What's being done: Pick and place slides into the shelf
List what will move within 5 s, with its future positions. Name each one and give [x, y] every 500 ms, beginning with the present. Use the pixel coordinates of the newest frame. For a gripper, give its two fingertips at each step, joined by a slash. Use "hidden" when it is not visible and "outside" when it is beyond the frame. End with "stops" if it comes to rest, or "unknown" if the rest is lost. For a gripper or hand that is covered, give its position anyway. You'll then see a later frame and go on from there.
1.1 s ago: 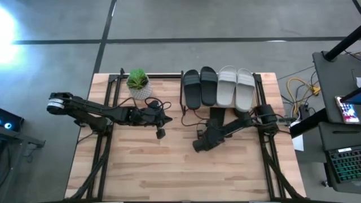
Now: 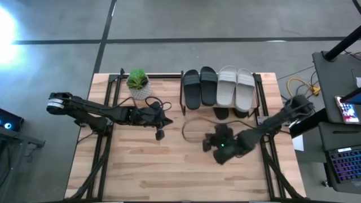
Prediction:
robot's left gripper: [172, 121]/[172, 122] [174, 120]/[174, 120] [173, 117]/[173, 118] [173, 112]/[173, 112] [175, 107]/[175, 107] [172, 95]/[172, 95] [144, 99]/[144, 99] [141, 108]/[141, 108] [143, 111]/[143, 111] stops
robot's right gripper: [206, 131]/[206, 131] [192, 129]/[192, 129] [201, 128]/[201, 128] [220, 122]/[220, 122] [230, 119]/[230, 119] stops

